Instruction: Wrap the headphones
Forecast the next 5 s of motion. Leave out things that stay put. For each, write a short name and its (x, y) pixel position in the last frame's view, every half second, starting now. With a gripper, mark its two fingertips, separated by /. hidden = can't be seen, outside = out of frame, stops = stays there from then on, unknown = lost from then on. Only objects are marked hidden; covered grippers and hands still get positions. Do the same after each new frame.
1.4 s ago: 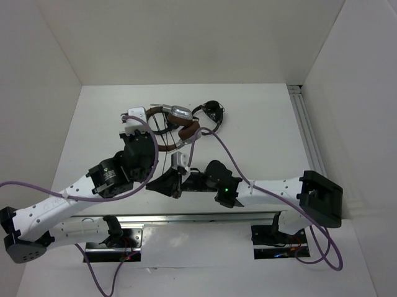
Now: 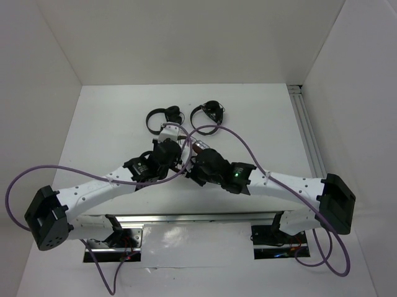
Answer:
robot's left gripper: (168, 149)/(168, 149) (177, 151)/(177, 151) (188, 152)/(188, 152) (180, 150)/(180, 150) (175, 150)/(175, 150) (174, 149)/(174, 149) (169, 147)/(182, 148) (165, 149)/(183, 151) (161, 155)/(180, 156) (155, 143)/(175, 142) (140, 147)/(161, 144)
robot's right gripper: (187, 174)/(188, 173) (196, 170)/(197, 169) (208, 166)/(209, 165) (201, 154)/(202, 154) (196, 151)/(196, 151) (193, 149)/(195, 146) (191, 150)/(199, 142) (190, 147)/(201, 136) (190, 130)/(206, 120) (192, 128)/(209, 118) (198, 130)/(218, 124)

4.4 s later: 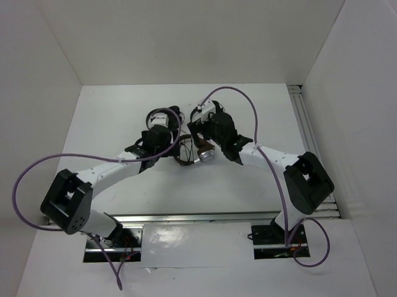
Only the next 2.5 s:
robot's left gripper: (157, 147)/(177, 147) (145, 143)/(166, 140) (121, 167)/(139, 169) (108, 179)/(122, 184) stops
robot's right gripper: (191, 130)/(209, 119) (195, 127)/(215, 120) (216, 155)/(235, 149) (250, 170)/(266, 163) (252, 172)/(269, 166) (252, 171)/(269, 165)

